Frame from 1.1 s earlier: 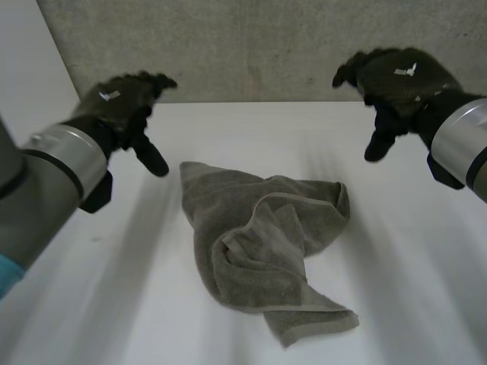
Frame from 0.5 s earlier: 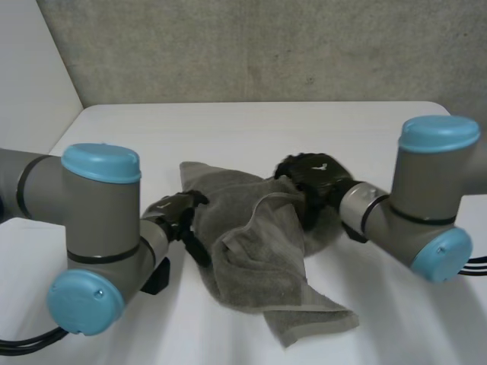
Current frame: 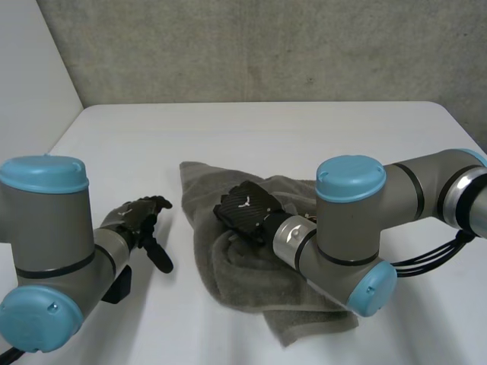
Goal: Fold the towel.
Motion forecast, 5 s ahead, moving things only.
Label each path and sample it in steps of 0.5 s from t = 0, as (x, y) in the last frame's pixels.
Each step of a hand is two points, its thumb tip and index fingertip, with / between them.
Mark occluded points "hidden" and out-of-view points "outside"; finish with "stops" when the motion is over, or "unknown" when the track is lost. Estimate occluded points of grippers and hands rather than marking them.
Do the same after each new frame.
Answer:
gray towel: (263, 240) (275, 224) (295, 224) (294, 218) (288, 198) (282, 204) (279, 208) (277, 210) (276, 212) (273, 212) (270, 210)
left robot hand: (168, 268)/(170, 205) (185, 274)/(194, 207) (199, 240)/(216, 192) (193, 202)/(201, 189) (147, 162)/(157, 151) (159, 187)/(168, 178) (161, 202)/(172, 182) (158, 211)/(173, 172) (154, 220)/(173, 161) (154, 228)/(174, 167) (156, 235)/(175, 177)
right robot hand: (242, 240)/(223, 221) (355, 167)/(342, 152) (405, 193)/(394, 179) (408, 188)/(397, 174) (439, 143)/(426, 131) (427, 138)/(417, 126) (403, 165)/(393, 150) (371, 214)/(358, 192) (339, 263)/(324, 235) (360, 252)/(345, 227) (395, 227)/(382, 206)

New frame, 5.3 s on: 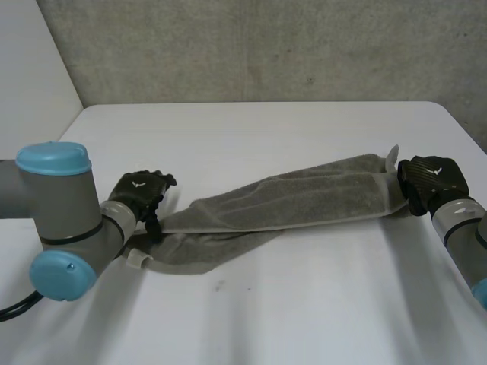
gray towel: (268, 209) (265, 189) (262, 169) (264, 158) (261, 64) (257, 156) (257, 165) (252, 199) (257, 223) (262, 228) (263, 217)
left robot hand: (157, 240)/(175, 182) (129, 191)/(148, 147) (102, 142)/(121, 111) (103, 131)/(119, 109) outside (126, 107)/(134, 97) (130, 138)/(138, 128) (99, 238)/(112, 223) (104, 240)/(120, 221) (126, 209)/(141, 189) (145, 186)/(154, 169)
right robot hand: (416, 211)/(403, 194) (443, 165)/(430, 146) (471, 118)/(457, 97) (470, 117)/(447, 103) outside (399, 147)/(387, 135) (398, 159)/(387, 147) (425, 213)/(404, 199) (421, 218)/(401, 203) (401, 200)/(387, 186) (383, 181)/(373, 170)

